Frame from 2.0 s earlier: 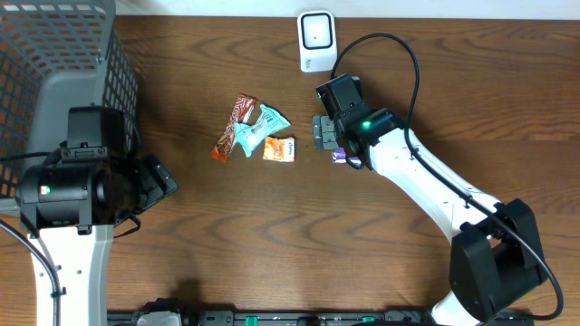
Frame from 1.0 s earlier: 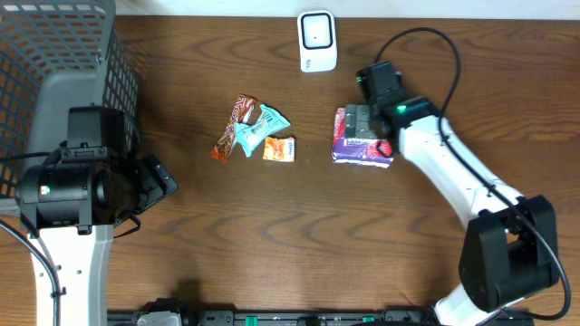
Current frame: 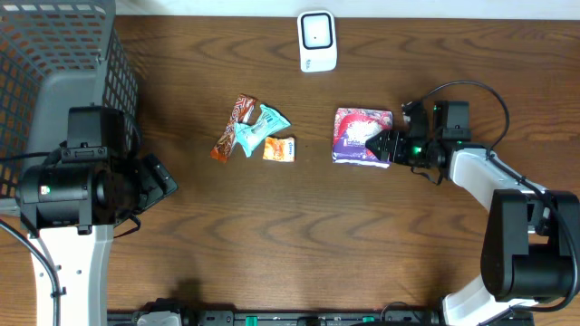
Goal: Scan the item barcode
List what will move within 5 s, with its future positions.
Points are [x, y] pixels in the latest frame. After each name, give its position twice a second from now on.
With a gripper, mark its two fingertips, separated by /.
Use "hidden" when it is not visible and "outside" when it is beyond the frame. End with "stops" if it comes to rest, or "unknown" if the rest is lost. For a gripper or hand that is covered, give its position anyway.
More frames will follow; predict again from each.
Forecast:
purple and pink packet: [363, 138] [362, 137] [355, 136] [355, 134] [395, 122] [380, 126] [364, 129] [349, 133] stops
right gripper: [370, 152]/[366, 142] [369, 151]/[365, 143] [361, 151]/[357, 145] [365, 148]/[363, 142] [389, 131]/[388, 124] [357, 142]/[354, 130] [325, 154]/[321, 135] [294, 165]/[287, 140] [294, 144]/[289, 117] [332, 133]/[331, 106] [348, 129]/[350, 102]

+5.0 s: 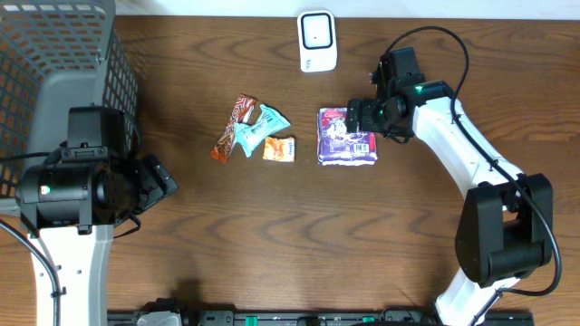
right gripper: [348, 129]/[350, 102] [348, 133]/[350, 106] [344, 136]/[346, 110] [335, 134]/[336, 109] [326, 132]/[327, 107] [317, 133]/[317, 108] [311, 138]/[309, 112] [304, 144]/[301, 117] [311, 148]/[307, 123] [319, 147]/[316, 129] [324, 128]/[322, 121]

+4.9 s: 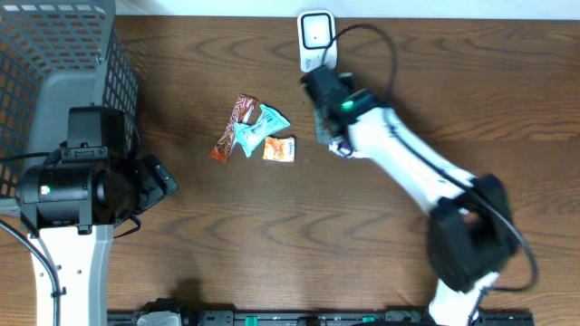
purple and pink packet: [346, 130] [331, 115] [351, 130] [370, 141] [374, 142] [375, 142] [358, 143] [347, 78] [314, 35] [323, 34] [390, 30]
right gripper: [324, 131]/[322, 124] [327, 114]/[325, 109] [354, 126]/[354, 122] [377, 131]/[377, 125] [380, 134]/[381, 126] [379, 137]/[380, 128] [367, 141]/[366, 135] [358, 81]/[357, 76] [324, 42]/[324, 36] [327, 51]/[328, 43] [405, 38]/[404, 32]

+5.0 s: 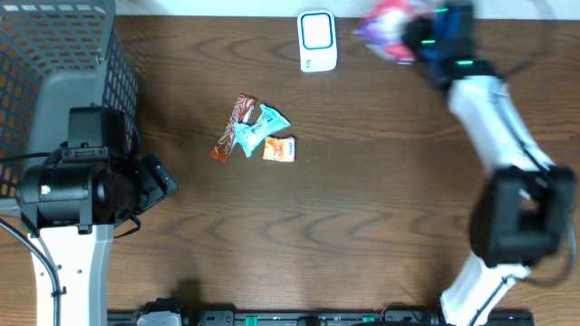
purple and pink packet: [390, 30] [481, 84] [555, 128] stops
small orange tissue pack: [279, 149] [279, 149] [279, 149] [279, 149] [279, 149] [279, 149] [279, 149] [279, 149] [280, 150] [297, 149] [324, 145]
right gripper: [405, 38]/[404, 32] [491, 81]/[489, 75] [559, 116]/[557, 110] outside [458, 74]/[454, 62] [333, 99]/[339, 72] [292, 128]/[294, 101] [280, 144]/[278, 119] [284, 148]/[281, 125] [304, 146]/[299, 129] [335, 142]/[327, 132]

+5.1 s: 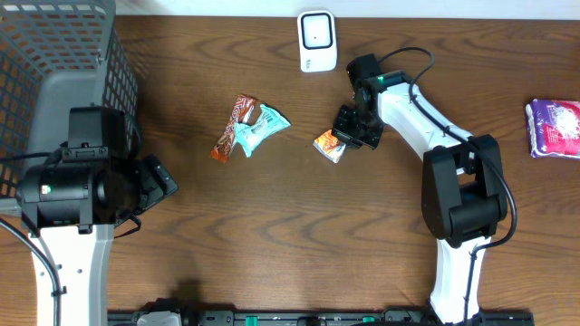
small orange tissue pack: [330, 145] [338, 143] [338, 144] [337, 145] hidden hidden hidden [339, 144] [341, 134] [331, 130] [340, 139]
right gripper: [341, 141]/[333, 132] [350, 139]/[342, 129] [341, 132]/[340, 109] [313, 152]/[306, 127] [313, 166]/[300, 143] [323, 170]/[307, 149] [330, 166]/[316, 145] [332, 154]/[324, 138] [334, 137]/[333, 129] [325, 131]/[324, 126] [336, 137]/[334, 130]

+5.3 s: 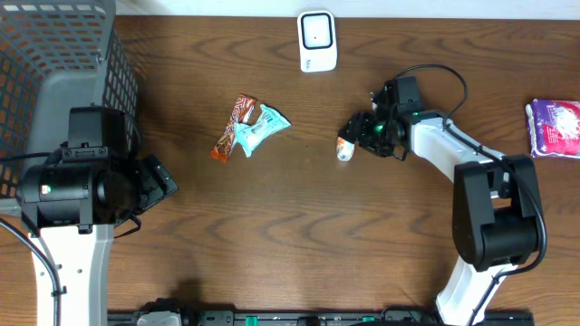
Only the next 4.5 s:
small orange tissue pack: [345, 145] [351, 146] [353, 146] [353, 146] [353, 146] [353, 147] [358, 153] stops
right gripper: [343, 140]/[340, 132] [360, 141]/[361, 129] [370, 147]/[376, 121] [370, 142]/[376, 116] [355, 138]/[359, 114] [347, 141]/[352, 118] [360, 146]/[365, 119] [359, 148]/[362, 121] [356, 149]/[358, 122] [355, 149]/[357, 121]

